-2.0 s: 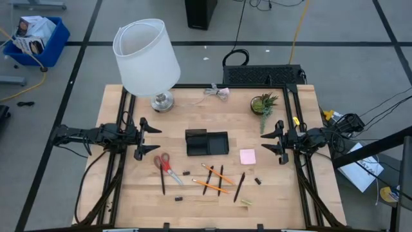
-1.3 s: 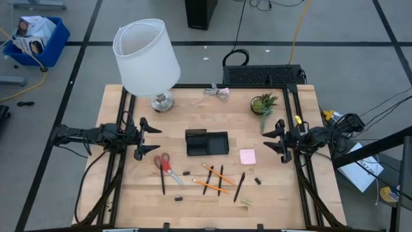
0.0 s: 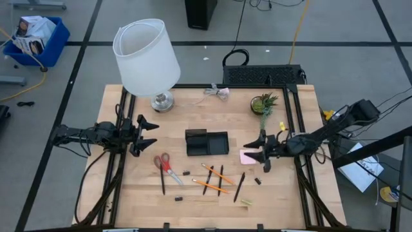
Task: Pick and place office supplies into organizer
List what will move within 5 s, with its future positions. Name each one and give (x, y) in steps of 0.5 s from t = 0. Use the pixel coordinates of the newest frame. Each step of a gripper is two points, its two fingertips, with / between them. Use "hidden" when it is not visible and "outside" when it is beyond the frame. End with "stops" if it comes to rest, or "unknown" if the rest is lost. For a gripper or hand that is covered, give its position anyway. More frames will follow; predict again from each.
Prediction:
orange pencil: (218, 175) (218, 175) (218, 175) (218, 175) (218, 175) (218, 175) (218, 175) (218, 175) (218, 175) (215, 173) (210, 171)
robot's right gripper: (243, 153)/(243, 147) (228, 160)/(228, 153) (211, 168)/(213, 160) (204, 171)/(206, 163) (207, 166)/(209, 160) (203, 170)/(205, 164) (203, 170)/(205, 164) (205, 169)/(207, 164) (206, 166)/(206, 166) (203, 168)/(203, 167) (196, 165)/(196, 164)

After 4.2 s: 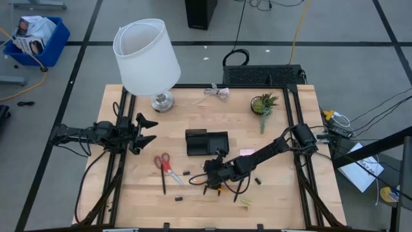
orange pencil: (218, 175) (213, 173) (205, 165) (195, 147) (190, 130) (189, 127) (188, 132) (189, 133) stops
robot's right gripper: (206, 167)/(206, 166) (201, 169)/(201, 168) (191, 160)/(192, 159) (182, 139)/(183, 138) (177, 123)/(177, 122) (176, 123)/(176, 122) (176, 128)/(176, 127) (176, 131)/(177, 129) (177, 132)/(178, 130) (178, 132)/(179, 128) (177, 137)/(178, 131)

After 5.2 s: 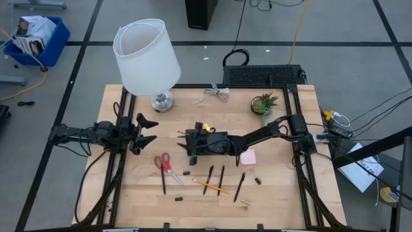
robot's right gripper: (177, 142)/(178, 137) (185, 160)/(185, 154) (193, 177)/(194, 167) (197, 185)/(198, 174) (194, 182)/(196, 172) (194, 184)/(196, 174) (195, 183)/(197, 174) (197, 182)/(199, 173) (197, 182)/(199, 173) (197, 180)/(198, 175) (197, 176)/(197, 176)

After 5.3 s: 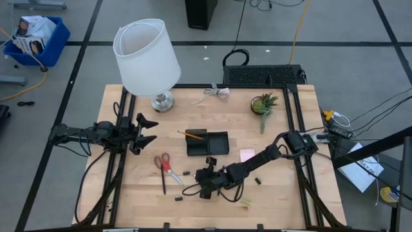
orange pencil: (209, 183) (203, 175) (198, 163) (198, 150) (198, 139) (198, 130) (196, 128) (194, 129) (194, 130) (192, 131) (189, 132)
robot's right gripper: (196, 176)/(197, 175) (188, 172)/(188, 171) (184, 157)/(184, 156) (183, 145)/(184, 144) (178, 139)/(178, 138) (190, 120)/(190, 119) (184, 121)/(184, 120) stops

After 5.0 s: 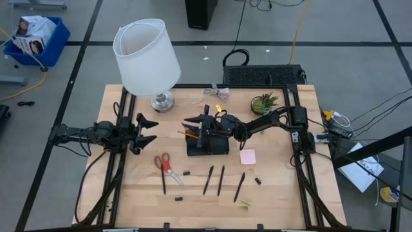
robot's right gripper: (183, 123)/(184, 119) (184, 132)/(185, 125) (187, 162)/(186, 155) (189, 167)/(188, 160) (188, 174)/(188, 167) (183, 178)/(182, 171) (183, 180)/(182, 174) (183, 173)/(182, 167) (184, 172)/(184, 166) (184, 171)/(184, 168) (184, 170)/(184, 169)

